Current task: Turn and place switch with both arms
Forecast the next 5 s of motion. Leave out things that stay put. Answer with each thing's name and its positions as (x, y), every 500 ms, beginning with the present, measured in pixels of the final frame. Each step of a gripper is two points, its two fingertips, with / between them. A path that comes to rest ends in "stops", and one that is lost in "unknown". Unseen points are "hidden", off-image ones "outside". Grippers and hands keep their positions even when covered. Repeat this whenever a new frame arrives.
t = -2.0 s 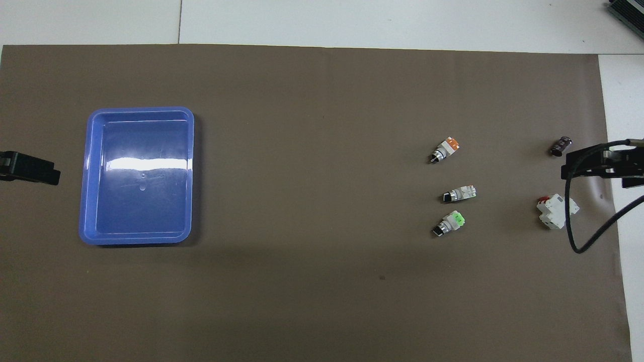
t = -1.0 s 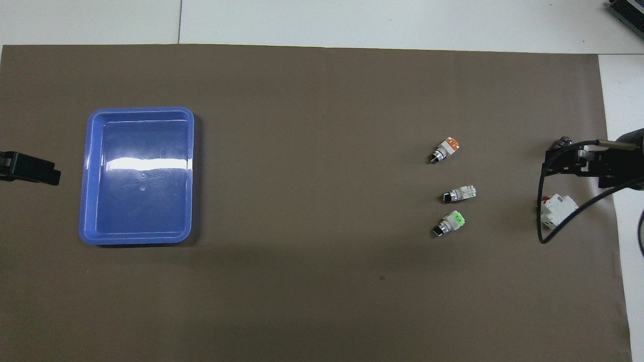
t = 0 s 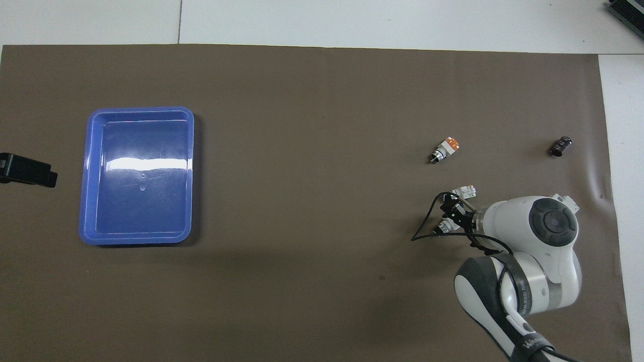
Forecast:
green and white rotary switch: (450, 223) (450, 223) (448, 225) (434, 212) (405, 198) (299, 202) (270, 192) (264, 195) stops
robot's left gripper: (46, 179)/outside (51, 181)/outside (55, 186)/outside (57, 190)/outside (61, 188)/(2, 182) (107, 182)/(50, 172) (162, 180)/(117, 189) (196, 161)/(163, 194) (222, 159)/(196, 191) (243, 188)/(224, 208) (241, 184)/(234, 193)
robot's right gripper: (478, 234)/(452, 208) (471, 229)/(449, 201) (464, 225)/(451, 208) (444, 211)/(436, 196) (389, 199)/(384, 179) (304, 212)/(301, 189) (268, 201)/(268, 177) (264, 208)/(264, 184) stops

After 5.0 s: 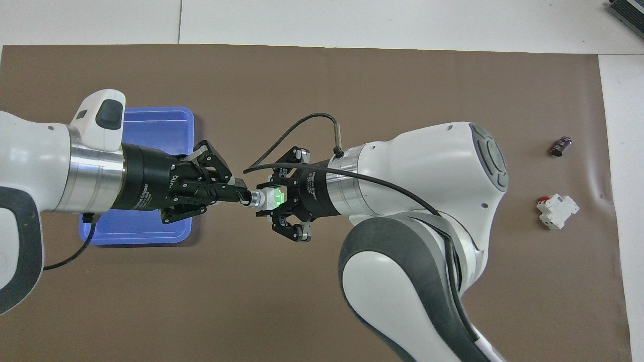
green and white rotary switch: (264, 199) (263, 199) (263, 199) (263, 199) (262, 198) (261, 198) (259, 201) (254, 205) (252, 205) (238, 205) (214, 207)
robot's left gripper: (241, 183)/(234, 193) (242, 190)/(234, 200) (242, 194)/(235, 203) (243, 196)/(238, 201) (242, 196)/(238, 197) (240, 198)/(237, 195) (235, 203)/(232, 199) (230, 207)/(228, 202) (230, 208)/(228, 202) (216, 207)/(215, 201) (190, 207)/(189, 202)
robot's right gripper: (262, 209)/(262, 186) (262, 209)/(262, 186) (262, 210)/(261, 187) (261, 210)/(261, 187) (261, 209)/(262, 185) (260, 208)/(261, 185) (258, 212)/(257, 189) (254, 216)/(254, 192) (254, 216)/(254, 193) (269, 216)/(267, 177) (333, 212)/(309, 166)

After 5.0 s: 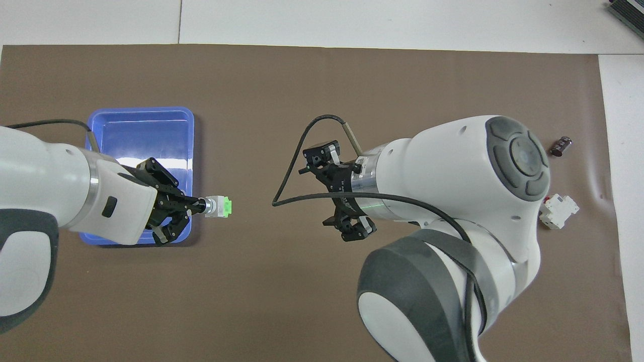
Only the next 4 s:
green and white rotary switch: (213, 207) (187, 206) (163, 204) (170, 206) (179, 207) stops
robot's left gripper: (189, 207)/(187, 202) (151, 211)/(149, 206) (145, 206)/(143, 202) (152, 207)/(150, 203) (157, 216)/(139, 187) (150, 216)/(114, 195) (97, 185)/(45, 176) (62, 159)/(2, 152) (52, 168)/outside
robot's right gripper: (336, 210)/(312, 165) (456, 168)/(412, 141) (582, 153)/(528, 140) (613, 162)/(556, 149) (622, 173)/(561, 160) (616, 172)/(554, 162) stops

